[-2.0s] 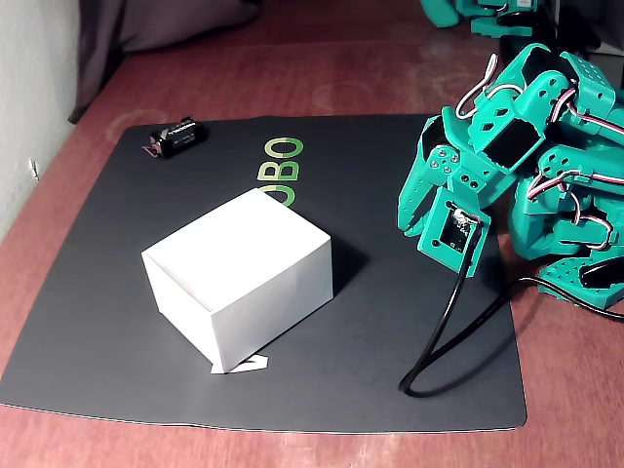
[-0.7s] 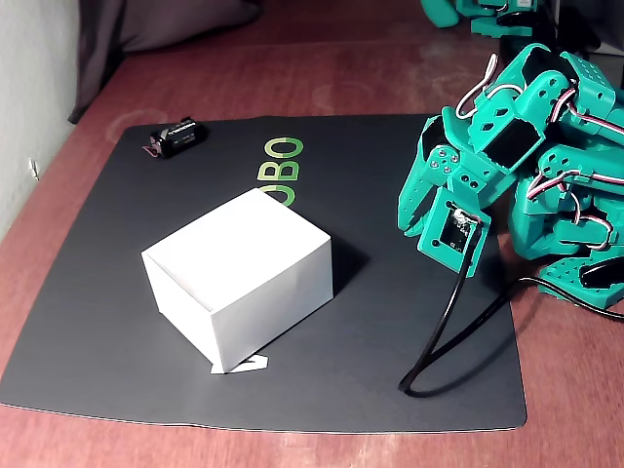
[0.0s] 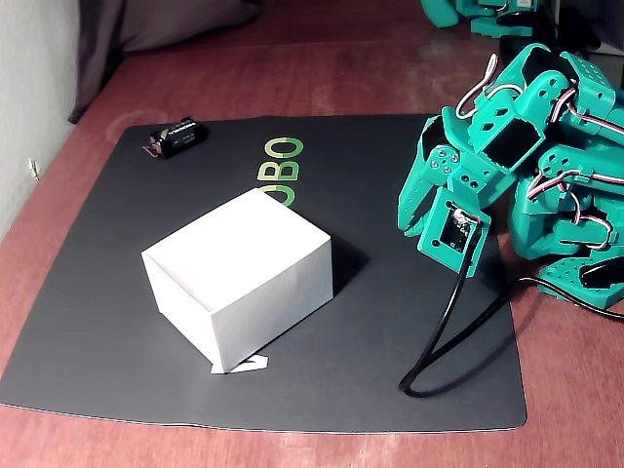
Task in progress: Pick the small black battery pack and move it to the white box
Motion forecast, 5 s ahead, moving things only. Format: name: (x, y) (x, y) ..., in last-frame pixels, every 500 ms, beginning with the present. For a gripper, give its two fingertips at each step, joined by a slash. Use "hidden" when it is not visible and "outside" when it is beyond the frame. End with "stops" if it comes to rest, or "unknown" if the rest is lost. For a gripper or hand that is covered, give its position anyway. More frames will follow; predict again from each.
small black battery pack: (176, 138) (176, 138) (176, 138) (176, 138) (176, 138) (176, 138) (176, 138) (176, 138) (179, 141) (182, 143) (189, 146)

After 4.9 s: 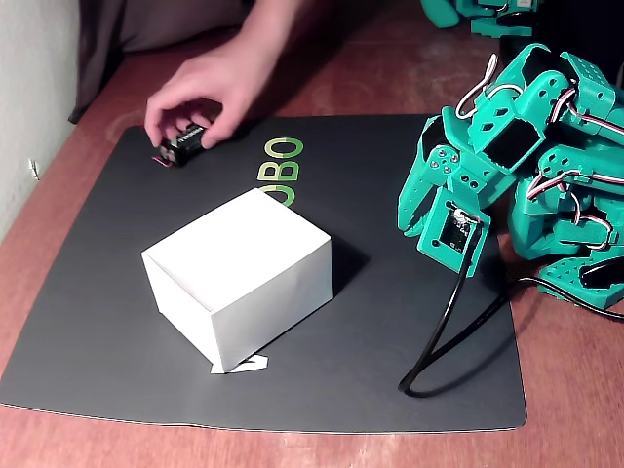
small black battery pack: (184, 144) (206, 154) (228, 164) (237, 168) (237, 168) (237, 168) (237, 168) (237, 168) hidden hidden hidden
gripper: (401, 232)/(401, 232) (401, 232)/(401, 232) (401, 232)/(401, 232) (403, 233)/(403, 233) (390, 186)/(390, 186) (299, 103)/(299, 103) (270, 75)/(270, 75) (249, 104)/(235, 89) (252, 146)/(226, 126) (246, 165)/(215, 144) (255, 194)/(223, 176)

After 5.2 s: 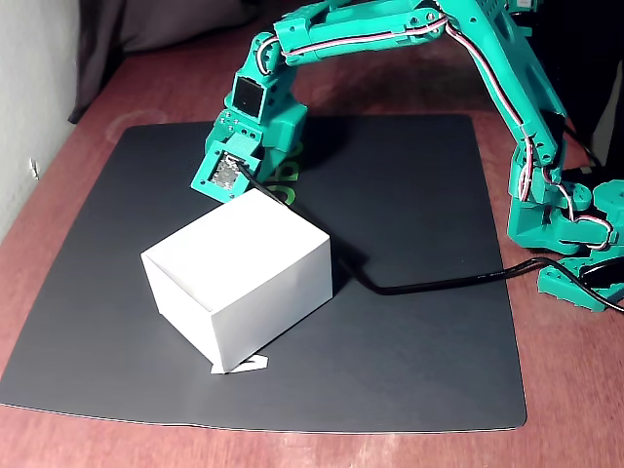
small black battery pack: hidden hidden (259, 170) (277, 173) (283, 175) (280, 174) (277, 173) (278, 174) (279, 174) (270, 177) (267, 179)
white open box: (238, 278) (235, 277) (234, 281) (234, 283) (235, 285) (234, 285) (232, 285) (232, 285) (232, 285) (227, 292) (223, 296)
gripper: (256, 196)/(224, 179) (249, 196)/(216, 181) (273, 201)/(241, 189) (313, 205)/(281, 199) (316, 205)/(289, 196) (305, 195)/(283, 182) (305, 192)/(287, 185) (307, 199)/(287, 193) (313, 206)/(278, 190) (281, 226)/(242, 207) (291, 222)/(254, 204)

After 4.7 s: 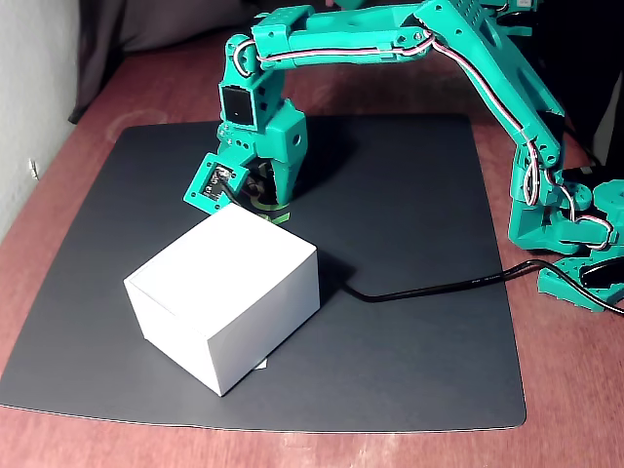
small black battery pack: (264, 179) (268, 179) (273, 179) (277, 180) (285, 183) (293, 178) (225, 148) (161, 160) (191, 249) (220, 273) (224, 290)
gripper: (280, 225)/(242, 205) (302, 220)/(266, 204) (309, 214)/(278, 198) (311, 208)/(297, 201) (312, 208)/(299, 201) (311, 193)/(299, 187) (255, 99)/(236, 89) (157, 144)/(135, 143) (183, 252)/(161, 258) (227, 264)/(204, 271) (224, 282)/(201, 287)

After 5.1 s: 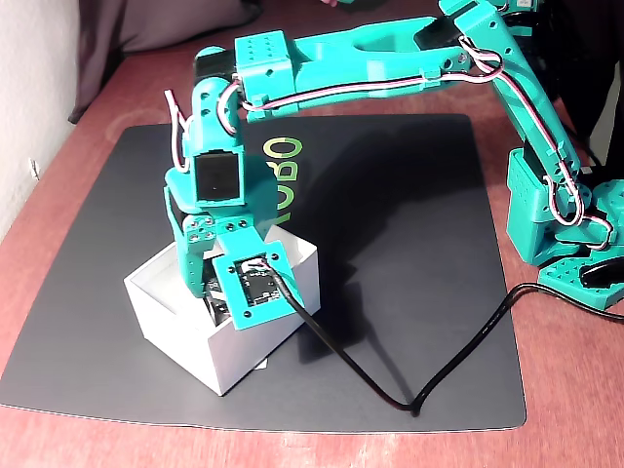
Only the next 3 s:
small black battery pack: (224, 295) (223, 300) (216, 306) stops
gripper: (233, 292)/(209, 297) (234, 295)/(202, 303) (218, 275)/(176, 282) (204, 136)/(158, 114) (291, 139)/(245, 118) (386, 207)/(344, 195) (392, 195)/(358, 171)

